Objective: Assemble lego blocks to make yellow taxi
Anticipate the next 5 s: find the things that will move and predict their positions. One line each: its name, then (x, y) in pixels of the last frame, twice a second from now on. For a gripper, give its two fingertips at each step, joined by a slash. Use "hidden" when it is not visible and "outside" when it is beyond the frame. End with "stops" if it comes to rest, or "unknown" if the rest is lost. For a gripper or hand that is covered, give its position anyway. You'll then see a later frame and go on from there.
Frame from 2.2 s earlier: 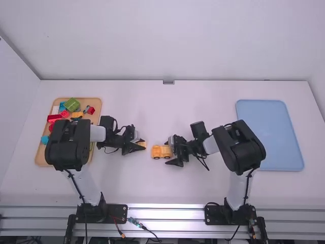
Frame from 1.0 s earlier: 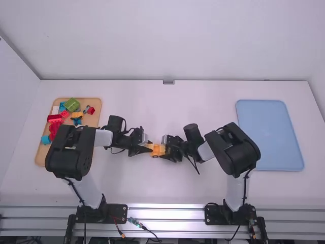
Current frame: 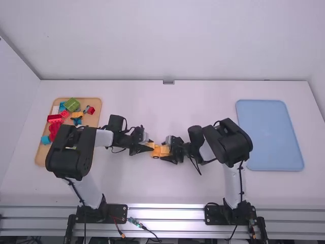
small yellow brick: (150, 145) (152, 146) (154, 147) stops
robot's left gripper: (153, 143)/(154, 148) (157, 146)/(156, 151) (158, 146)/(158, 151) (159, 146)/(159, 151) (159, 146)/(159, 152) (159, 146)/(159, 151) (158, 147)/(158, 152) (159, 147)/(158, 153) (159, 147)/(159, 153) (159, 147)/(158, 152) (160, 141)/(159, 159)

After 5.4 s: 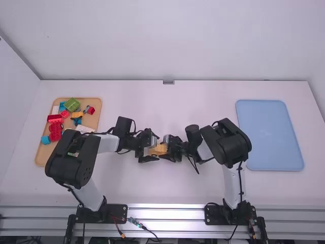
robot's left gripper: (159, 139)/(159, 159) (159, 145)/(159, 151) (158, 146)/(158, 150) (157, 146)/(157, 146) (157, 148)/(157, 148) (158, 149)/(158, 149) (154, 145)/(154, 145) (146, 125)/(146, 125) (144, 121)/(146, 127) (138, 111)/(147, 130) (123, 106)/(137, 120)
robot's right gripper: (159, 155)/(161, 144) (159, 156)/(159, 145) (159, 156)/(160, 145) (159, 155)/(160, 144) (159, 155)/(160, 144) (159, 155)/(160, 144) (160, 151)/(162, 140) (161, 152)/(162, 141) (161, 154)/(162, 141) (166, 158)/(171, 140) (181, 143)/(192, 127)

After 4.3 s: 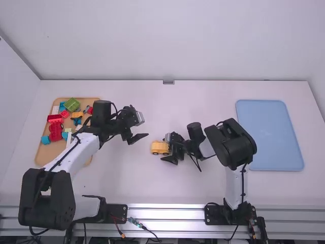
robot's left gripper: (141, 114)/(148, 133) (128, 106)/(141, 122) (117, 105)/(133, 119) (104, 104)/(125, 110) (78, 100)/(99, 96) (69, 101)/(88, 94) (68, 108)/(86, 99) (70, 110)/(85, 98) (77, 118)/(84, 102) (76, 116)/(82, 100) (74, 117)/(80, 100)
robot's right gripper: (161, 158)/(163, 140) (176, 153)/(185, 137) (186, 136)/(198, 119) (190, 128)/(205, 113) (197, 112)/(217, 102) (189, 112)/(208, 101) stops

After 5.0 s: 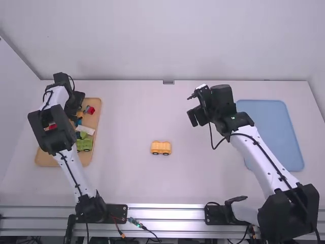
long yellow brick: (77, 115) (78, 117) (78, 117) (77, 117) hidden hidden hidden hidden (79, 111) (89, 108) (103, 114)
robot's left gripper: (74, 117)/(80, 100) (76, 120)/(82, 104) (77, 121)/(81, 108) (78, 119)/(80, 111) (78, 119)/(80, 113) (78, 120)/(80, 110) (78, 119)/(79, 113) (78, 121)/(79, 117) (72, 110)/(74, 106) (79, 108)/(82, 105) (103, 102)/(108, 101)

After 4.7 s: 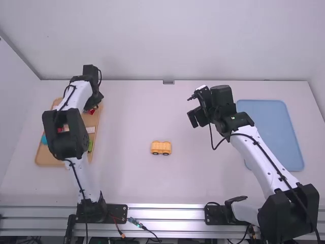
long yellow brick: (93, 106) (110, 119) (126, 132) (136, 143) (135, 147) stops
robot's left gripper: (86, 108)/(90, 105) (120, 114)/(125, 116) (133, 136)/(134, 141) (133, 138)/(133, 143) (132, 145)/(132, 150) (135, 145)/(135, 150) (134, 146)/(134, 151) (133, 139)/(133, 157) (131, 127)/(136, 144) (123, 117)/(136, 131) (140, 121)/(139, 140)
robot's right gripper: (189, 114)/(208, 102) (189, 114)/(208, 102) (189, 114)/(208, 102) (189, 114)/(208, 102) (189, 114)/(208, 102) (189, 114)/(208, 102) (189, 114)/(208, 102) (189, 114)/(208, 102) (189, 114)/(207, 102) (189, 114)/(207, 101) (182, 121)/(194, 103)

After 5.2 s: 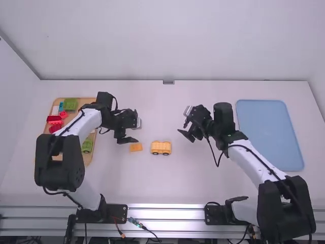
robot's left gripper: (139, 121)/(138, 141) (143, 129)/(142, 149) (144, 130)/(143, 150) (142, 135)/(144, 154) (140, 138)/(143, 157) (134, 134)/(137, 153) (138, 136)/(141, 155) (138, 134)/(140, 153) (138, 134)/(140, 153) (138, 136)/(140, 153) (138, 140)/(140, 153)
robot's right gripper: (179, 127)/(189, 108) (170, 149)/(175, 127) (165, 159)/(164, 138) (158, 157)/(160, 137) (158, 158)/(161, 140) (159, 155)/(160, 143) (158, 156)/(160, 140) (156, 154)/(159, 140) (157, 151)/(159, 140) (157, 152)/(159, 142) (157, 154)/(158, 143)

